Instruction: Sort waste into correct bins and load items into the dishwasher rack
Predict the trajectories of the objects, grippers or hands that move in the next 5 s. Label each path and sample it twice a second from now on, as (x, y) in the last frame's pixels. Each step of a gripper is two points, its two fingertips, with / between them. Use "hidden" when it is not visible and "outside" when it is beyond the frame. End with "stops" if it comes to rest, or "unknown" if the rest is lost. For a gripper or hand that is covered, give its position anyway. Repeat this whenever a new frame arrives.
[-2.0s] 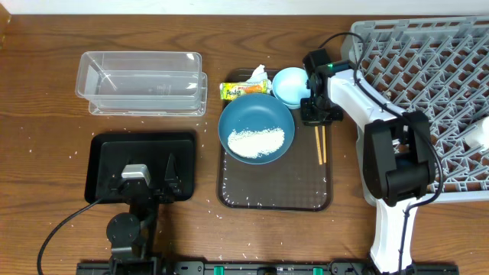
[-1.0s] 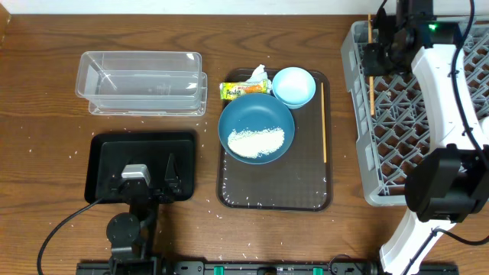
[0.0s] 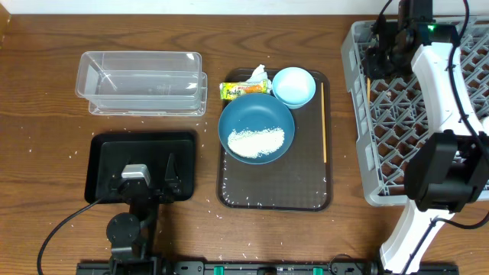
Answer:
wooden chopstick: (323, 123) (323, 123) (323, 123) (323, 123) (325, 118) (327, 113) (334, 105) (347, 94) (361, 82) (369, 76) (369, 76)
right gripper: (368, 73)/(375, 73) (333, 92)/(345, 92) (327, 107)/(337, 107) (321, 123)/(329, 123) (322, 121)/(328, 121) (325, 115)/(330, 115) (332, 106)/(337, 106) (346, 92)/(351, 92) (359, 79)/(365, 79) (361, 70)/(368, 73) (327, 74)/(338, 81)

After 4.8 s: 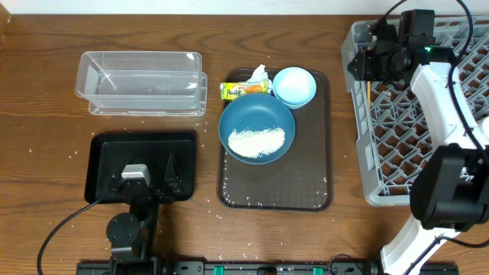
small light blue bowl: (293, 87) (293, 87) (293, 87) (295, 89) (296, 89) (319, 75) (374, 44) (405, 50) (436, 55) (456, 62) (466, 55)
right gripper: (351, 69)/(361, 78) (289, 83)/(305, 87) (273, 88)/(290, 93) (271, 92)/(286, 97) (272, 94)/(283, 97) (296, 80)/(303, 82) (352, 44)/(359, 47) (395, 45)/(402, 44) (438, 46)/(444, 42) (463, 51)/(470, 44) (475, 45)/(481, 38)

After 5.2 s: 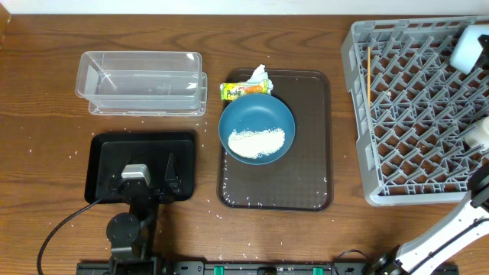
small light blue bowl: (469, 49) (451, 51) (468, 61) (468, 71) (468, 77) (467, 80) (465, 84) stops
right gripper: (479, 40)/(485, 33) (460, 40)/(468, 35) (469, 60)/(475, 53) outside outside (461, 68)/(469, 57) (460, 71)/(466, 61) (451, 41)/(460, 53) (411, 40)/(420, 51) (403, 40)/(413, 50) (403, 40)/(413, 50)

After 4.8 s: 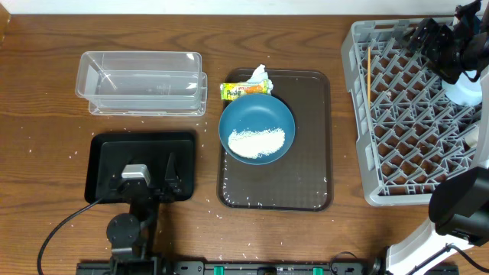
dark blue plate: (257, 128) (257, 128) (257, 128) (257, 128) (257, 128) (257, 128) (257, 128) (259, 128) (255, 124) (244, 119) (200, 120)
white rice: (256, 143) (256, 143) (256, 143) (256, 143) (256, 143) (256, 143) (256, 143) (257, 143) (249, 136) (244, 131) hidden
left gripper: (128, 154)/(172, 153) (138, 144)/(184, 157) (148, 105)/(190, 112) (218, 115)/(241, 129) (275, 124)/(283, 146) (279, 133)/(295, 156) (284, 141)/(295, 153) (287, 142)/(293, 148) (285, 139)/(291, 145) (274, 133)/(280, 139) (230, 118)/(236, 123)

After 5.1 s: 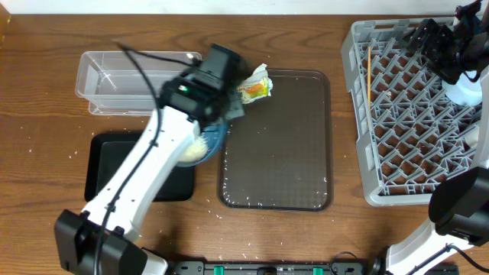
dark blue plate: (190, 127) (167, 141) (170, 141) (158, 142) (146, 143) (134, 144) (166, 136) (209, 124) (257, 125) (280, 141) (290, 154)
white rice: (187, 146) (164, 157) (162, 154) (156, 159) (149, 164) (143, 170) stops
left gripper: (219, 115)/(225, 120) (184, 114)/(189, 112) (177, 110)/(183, 106) (155, 112)/(160, 107) (133, 114)/(138, 109) (112, 116)/(116, 110) (153, 117)/(157, 111) (209, 118)/(214, 113) (275, 128)/(280, 123) (302, 163)/(307, 165) (304, 169)/(311, 171)

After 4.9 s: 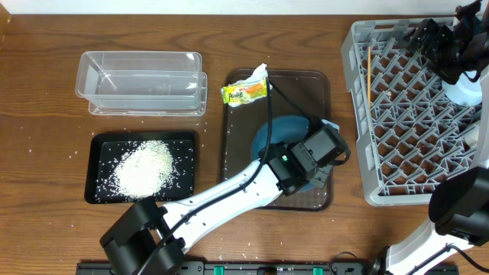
dark blue plate: (289, 154) (293, 156) (297, 158) stops
yellow snack wrapper: (246, 92) hidden hidden hidden hidden (199, 86) (169, 85) (168, 86) (173, 87) stops
crumpled white napkin: (253, 85) hidden hidden hidden hidden (200, 78) (162, 91) (153, 93) stops
left gripper: (310, 177)/(317, 178) (278, 136)/(289, 142) (246, 95)/(261, 106) (227, 85)/(241, 95) (211, 83)/(222, 90) (194, 80)/(204, 84) (152, 79)/(175, 78) (125, 82)/(149, 76) (102, 85)/(124, 75) (98, 90)/(119, 77) (98, 96)/(118, 81)
right gripper: (403, 40)/(413, 50) (403, 40)/(413, 50) (403, 40)/(413, 50) (403, 40)/(413, 50) (403, 40)/(413, 50) (403, 40)/(413, 50) (403, 40)/(413, 50) (403, 40)/(413, 50) (403, 40)/(413, 50) (352, 71)/(366, 76) (289, 110)/(308, 107)

